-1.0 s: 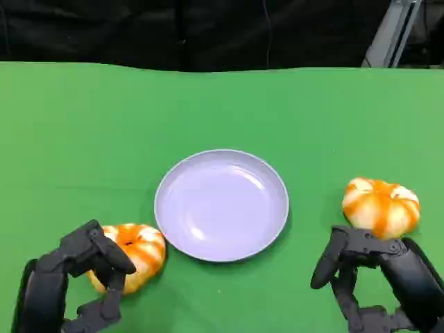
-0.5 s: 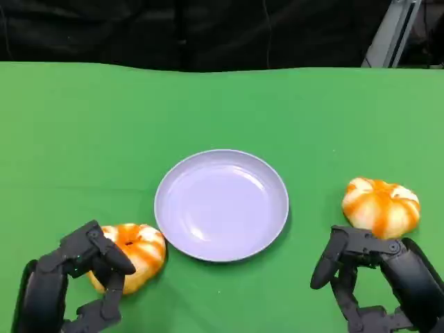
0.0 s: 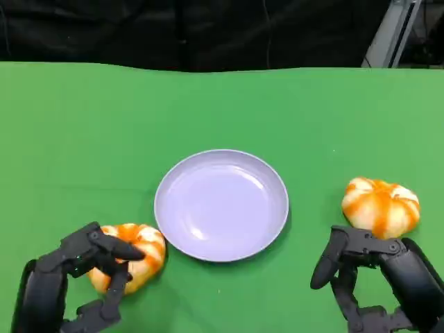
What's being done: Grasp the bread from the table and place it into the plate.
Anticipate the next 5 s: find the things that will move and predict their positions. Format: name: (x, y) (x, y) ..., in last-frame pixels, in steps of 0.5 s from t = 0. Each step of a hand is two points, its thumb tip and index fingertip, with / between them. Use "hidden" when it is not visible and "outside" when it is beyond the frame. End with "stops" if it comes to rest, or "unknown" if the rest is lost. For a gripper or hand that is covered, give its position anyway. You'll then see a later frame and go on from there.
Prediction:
orange striped bread: (124, 259) (124, 259) (124, 259) (124, 257) (121, 250) (118, 236) (115, 221) (141, 219) (173, 221) (206, 222) (206, 222)
left robot hand: (129, 273)/(143, 256) (151, 281)/(134, 201) (145, 303)/(136, 210) (146, 299)/(146, 213) (142, 280)/(147, 224) (142, 260)/(145, 215) (143, 238)/(141, 201) (158, 234)/(164, 186) (177, 234)/(193, 170) (196, 234)/(221, 155) (166, 253)/(186, 197)

